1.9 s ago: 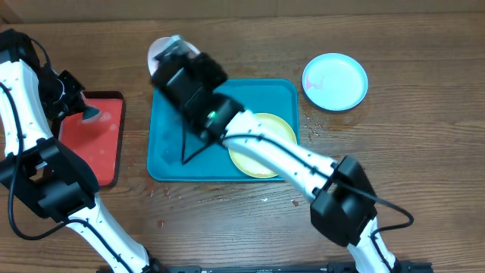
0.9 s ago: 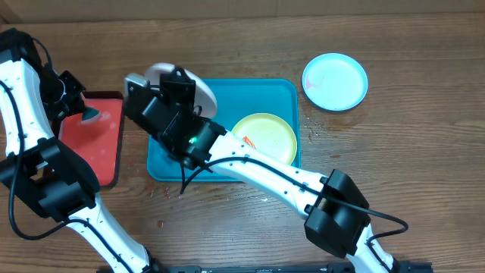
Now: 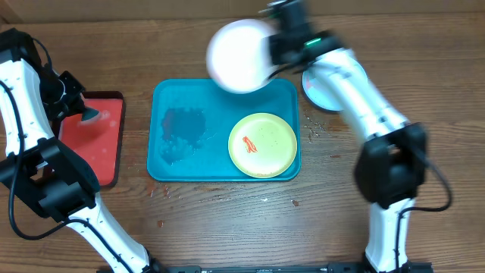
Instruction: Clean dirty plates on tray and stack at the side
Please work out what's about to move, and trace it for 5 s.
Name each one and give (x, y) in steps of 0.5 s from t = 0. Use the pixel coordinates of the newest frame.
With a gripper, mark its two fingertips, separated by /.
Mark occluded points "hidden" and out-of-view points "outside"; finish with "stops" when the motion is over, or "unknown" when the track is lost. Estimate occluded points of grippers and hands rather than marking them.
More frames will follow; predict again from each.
pale pink plate: (242, 56) (333, 61) (335, 78) stops
yellow plate: (262, 145) (262, 145) (262, 145) (262, 145) (262, 145) (262, 145) (246, 141) (221, 133) (221, 133) (216, 130) (213, 126)
green and pink sponge: (86, 107) (85, 105) (85, 105) (85, 105) (85, 105) (85, 105) (109, 99) (153, 90) (158, 92) (163, 89) (191, 90)
robot's left gripper: (84, 110)/(84, 110) (83, 108)/(83, 108) (84, 108)/(85, 108) (85, 108)/(85, 108) (85, 108)/(85, 108) (85, 108)/(85, 108) (110, 97)/(110, 97) (150, 90)/(150, 90) (156, 91)/(156, 91) (163, 91)/(163, 91) (190, 90)/(190, 90)
robot's right gripper: (286, 47)/(286, 47) (367, 76)/(367, 76) (324, 72)/(344, 81) (271, 114)/(287, 105) (279, 127)/(293, 118) (282, 134)/(291, 129) (263, 118)/(263, 118) (249, 123)/(264, 120) (252, 134)/(260, 133) (247, 121)/(248, 121) (242, 123)/(253, 123)

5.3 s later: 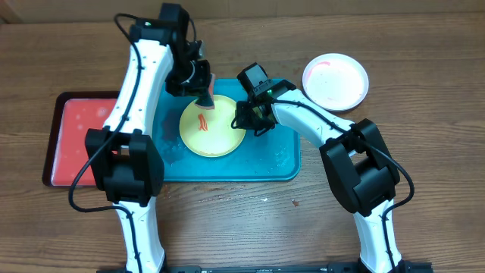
yellow plate: (213, 126) (213, 125) (213, 125) (212, 124) (213, 123) (218, 120) stops
green and pink sponge: (206, 92) (210, 109) (200, 120) (205, 116) (205, 115) (133, 103) (139, 101) (180, 107) (215, 114) stops
robot's left gripper: (204, 94)/(204, 93) (217, 120)/(217, 120) (191, 127)/(191, 127) (205, 111)/(205, 111) (207, 118)/(207, 118) (127, 100)/(127, 100) (128, 107)/(128, 107) (207, 109)/(207, 109) (215, 122)/(215, 122) (191, 124)/(191, 124) (217, 118)/(218, 118)
robot's right gripper: (245, 124)/(245, 124) (246, 123)/(246, 123) (246, 124)/(246, 124) (246, 124)/(246, 124) (246, 124)/(246, 124) (253, 119)/(253, 119) (254, 117)/(254, 117) (253, 119)/(253, 119) (254, 121)/(254, 121) stops

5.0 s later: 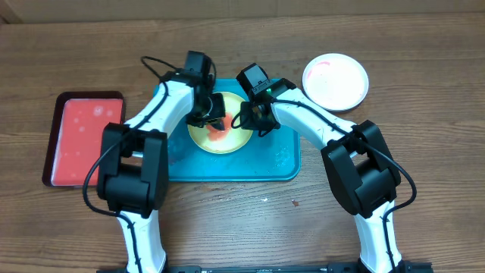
yellow plate: (221, 123) (222, 125) (217, 128) (217, 125) (219, 124) (219, 124) (215, 111) (210, 94) (207, 84) (206, 78) (205, 76)
green and pink sponge: (217, 116) (229, 122) (216, 126) (199, 116) (217, 115) (201, 116) (172, 112) (142, 107) (116, 112) (92, 125) (85, 134)
robot's left gripper: (217, 118)/(218, 118) (238, 126)/(238, 126) (221, 135)/(221, 135) (191, 118)/(191, 118) (220, 116)/(221, 116) (202, 124)/(202, 124) (148, 102)/(148, 102) (140, 103)/(140, 103) (107, 113)/(107, 113) (75, 125)/(75, 125) (84, 137)/(88, 132)
robot's right gripper: (253, 124)/(253, 124) (256, 124)/(256, 124) (248, 129)/(248, 129) (250, 126)/(250, 126) (252, 125)/(252, 125) (252, 124)/(252, 124) (253, 115)/(253, 115) (253, 91)/(253, 91) (222, 72)/(222, 72) (221, 66)/(221, 66) (221, 66)/(221, 66)

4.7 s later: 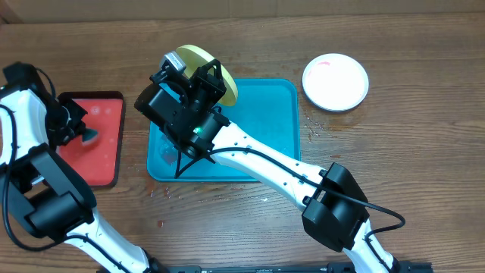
yellow plate: (205, 76) (205, 76) (202, 75) (203, 79) (265, 70) (333, 66) (336, 80) stops
robot's left gripper: (83, 132)/(84, 132) (83, 140)/(90, 131) (66, 129)/(81, 111) (62, 135)/(86, 106) stops
robot's right gripper: (221, 66)/(221, 66) (221, 66)/(221, 66) (214, 66)/(214, 66) (221, 69)/(221, 69) (319, 54)/(319, 54) (364, 81)/(364, 81) (355, 79)/(373, 92) (356, 75)/(386, 93) (349, 114)/(386, 133) (350, 114)/(388, 133) (356, 93)/(394, 110)

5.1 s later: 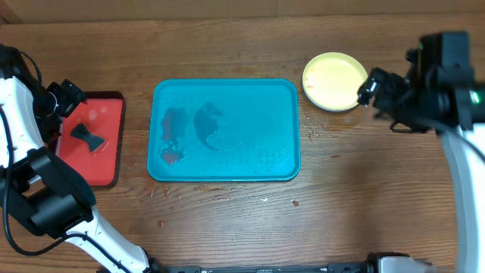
robot's left gripper: (61, 134)/(85, 104) (61, 134)/(85, 104) (61, 134)/(85, 104) (61, 134)/(85, 104) (61, 134)/(85, 104) (61, 134)/(85, 104) (61, 134)/(85, 104) (61, 135)/(85, 106) (67, 140)/(92, 111) (70, 107)/(105, 84) (112, 159)/(146, 142)
robot's right gripper: (361, 94)/(400, 111) (356, 133)/(391, 145) (352, 153)/(384, 159) (352, 156)/(386, 158) (357, 150)/(393, 152) stops

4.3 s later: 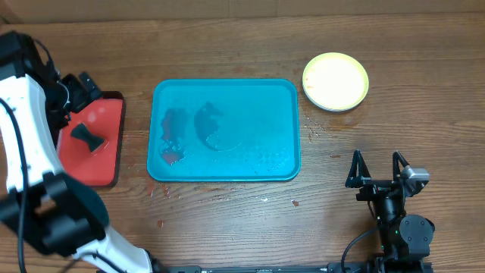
robot's left gripper: (68, 121)/(100, 96) (102, 131)/(137, 113) (110, 164)/(146, 148) (122, 152)/(159, 146) (129, 159)/(167, 155) (131, 161)/(170, 159) (134, 160)/(174, 160) stops

